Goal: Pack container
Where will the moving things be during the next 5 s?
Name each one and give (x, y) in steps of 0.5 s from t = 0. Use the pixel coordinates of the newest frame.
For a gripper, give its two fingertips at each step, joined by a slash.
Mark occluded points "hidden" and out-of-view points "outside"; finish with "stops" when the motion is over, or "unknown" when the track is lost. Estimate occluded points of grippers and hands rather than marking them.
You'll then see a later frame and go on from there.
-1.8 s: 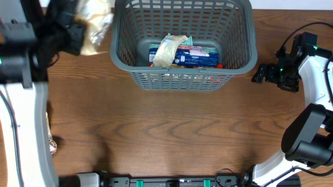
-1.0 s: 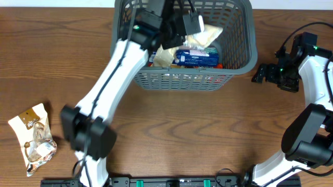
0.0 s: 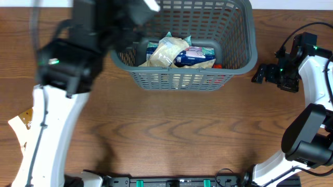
cream snack pouch with brown label: (34, 138) (34, 138) (34, 138) (34, 138) (34, 138) (34, 138) (34, 138) (34, 138) (33, 134) (41, 129) (48, 78)
robot's left gripper: (101, 1)/(126, 26) outside/(26, 74) outside/(33, 118) (14, 146)/(50, 130) (22, 141)/(52, 129) (19, 145)/(48, 133) (21, 142)/(48, 131) (23, 143)/(49, 132) (38, 135)/(39, 134) (47, 128)/(48, 127) (49, 72)/(50, 71)
robot's right gripper: (255, 81)/(279, 88) (256, 79)/(280, 85) (257, 75)/(281, 81) (257, 74)/(281, 81) (257, 75)/(281, 81) (257, 75)/(281, 81) stops

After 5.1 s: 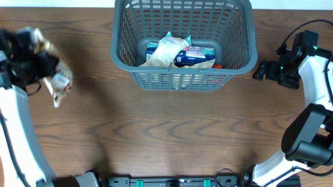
cream snack pouch with brown label: (50, 65) (95, 57) (141, 48) (176, 43) (174, 47) stops
robot's left gripper: (52, 56)/(54, 56) (115, 9)/(117, 10) (180, 20)/(180, 21) (178, 46)/(178, 47) (169, 40)/(175, 63) (156, 24)/(168, 51) (80, 2)/(113, 22) (21, 41)/(64, 42) (49, 90)/(85, 90) (63, 112)/(96, 112) (62, 119)/(95, 118)
robot's right gripper: (256, 77)/(280, 84) (256, 79)/(280, 85) (256, 80)/(280, 86) (256, 80)/(280, 86) (256, 80)/(280, 86) (256, 78)/(280, 84) (276, 35)/(305, 39) (290, 26)/(326, 29) (285, 55)/(321, 60) (256, 105)/(288, 107) (251, 117)/(282, 119)

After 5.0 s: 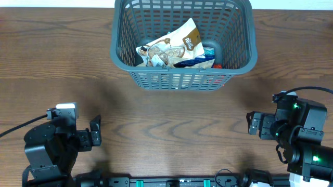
robot's left gripper: (62, 119)/(95, 118) (62, 119)/(95, 118) (62, 119)/(95, 118) (61, 119)/(95, 118) (62, 119)/(95, 118) (62, 119)/(95, 118) (61, 119)/(95, 118) (61, 119)/(95, 118) (62, 119)/(95, 118) (62, 120)/(95, 119) (74, 109)/(108, 112)
robot's right gripper: (251, 117)/(282, 119) (251, 117)/(282, 119) (245, 116)/(277, 112) (231, 113)/(261, 106) (225, 118)/(252, 111) (233, 118)/(259, 118) (237, 103)/(265, 105) stops

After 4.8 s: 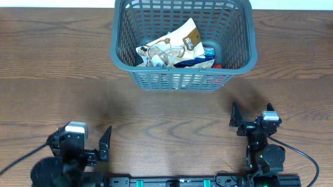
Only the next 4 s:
robot's left gripper: (73, 122)/(106, 127) (74, 98)/(107, 100) (82, 103)/(111, 103) (79, 107)/(107, 105) (80, 106)/(108, 105) (86, 104)/(115, 107) (90, 103)/(118, 109) stops

